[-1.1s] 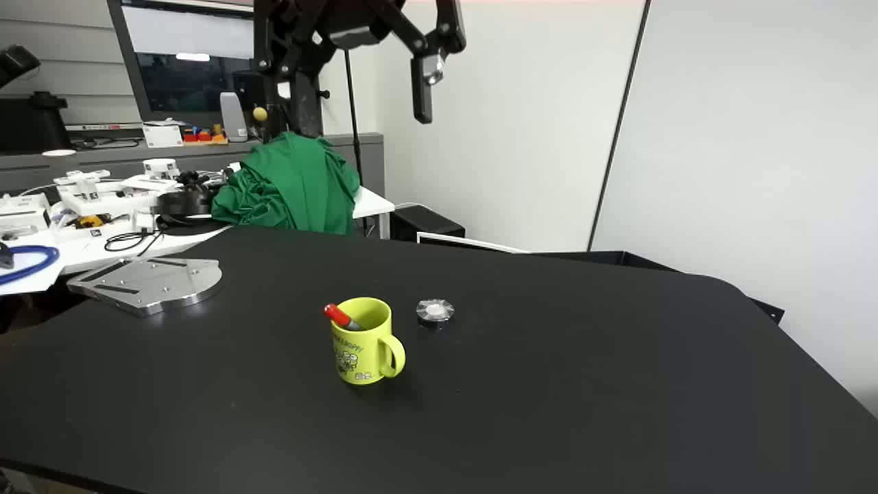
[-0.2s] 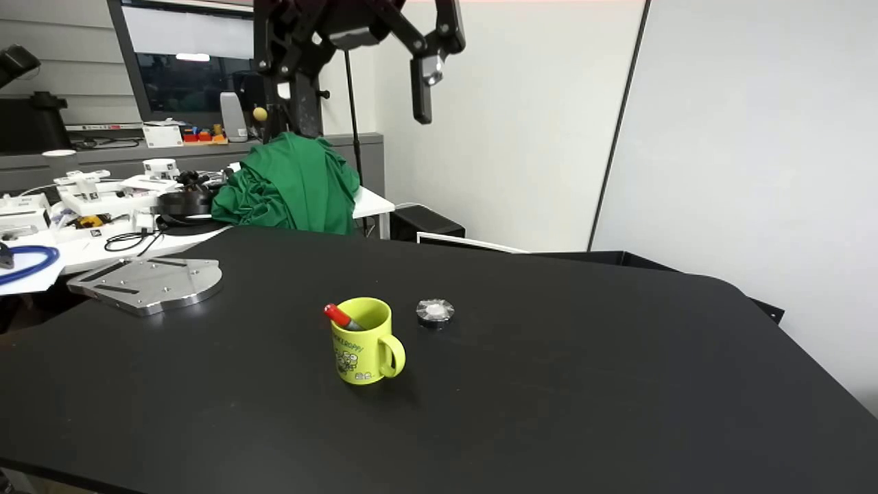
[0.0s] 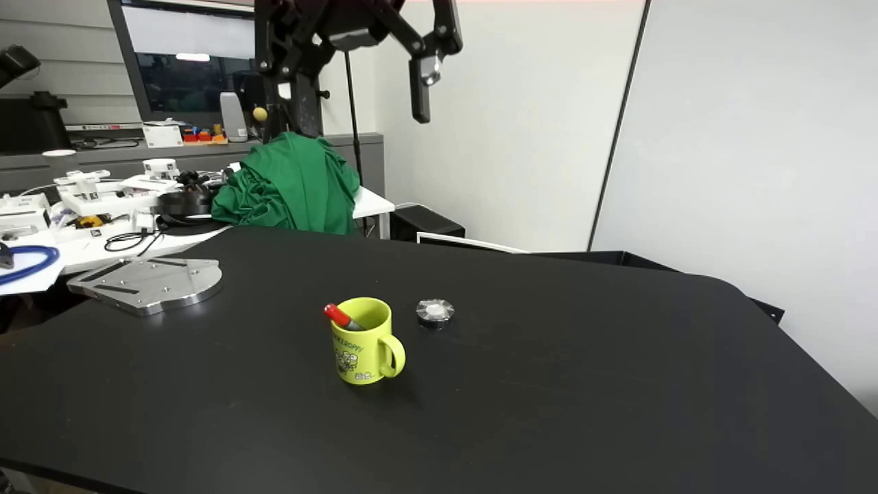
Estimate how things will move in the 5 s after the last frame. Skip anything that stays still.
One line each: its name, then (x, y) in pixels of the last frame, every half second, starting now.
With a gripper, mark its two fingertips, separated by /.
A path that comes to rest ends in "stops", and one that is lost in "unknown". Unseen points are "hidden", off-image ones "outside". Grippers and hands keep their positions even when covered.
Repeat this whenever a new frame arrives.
gray marker with red cap: (353, 328) (353, 328) (353, 328) (353, 328) (353, 328) (353, 328) (353, 328) (353, 328) (353, 328) (348, 310) (338, 266)
gripper: (420, 117)/(316, 132) (422, 111)/(333, 128) (409, 120)/(341, 139) (387, 176)/(337, 186) (379, 246)/(337, 243) (362, 293)/(327, 281) (357, 305)/(325, 290) (353, 318)/(323, 301) (342, 322)/(323, 310) (327, 317)/(321, 313) (311, 251)/(305, 247)

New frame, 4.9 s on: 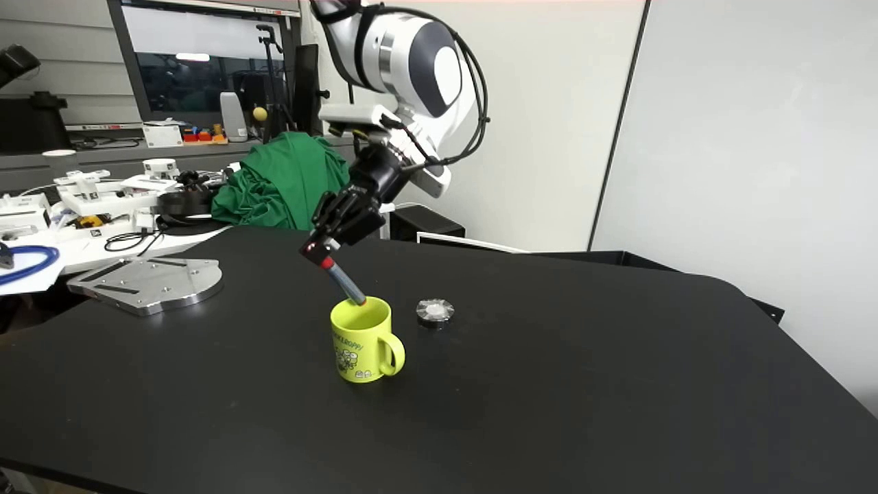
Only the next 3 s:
gray marker with red cap: (340, 277) (322, 197) (279, 193) (267, 238) (279, 290) (290, 316) (295, 322)
gripper: (313, 263)/(307, 258) (298, 180)/(288, 177) (258, 186)/(246, 185) (252, 247)/(240, 248) (266, 307)/(255, 307) (278, 323)/(264, 324) (281, 285)/(244, 285)

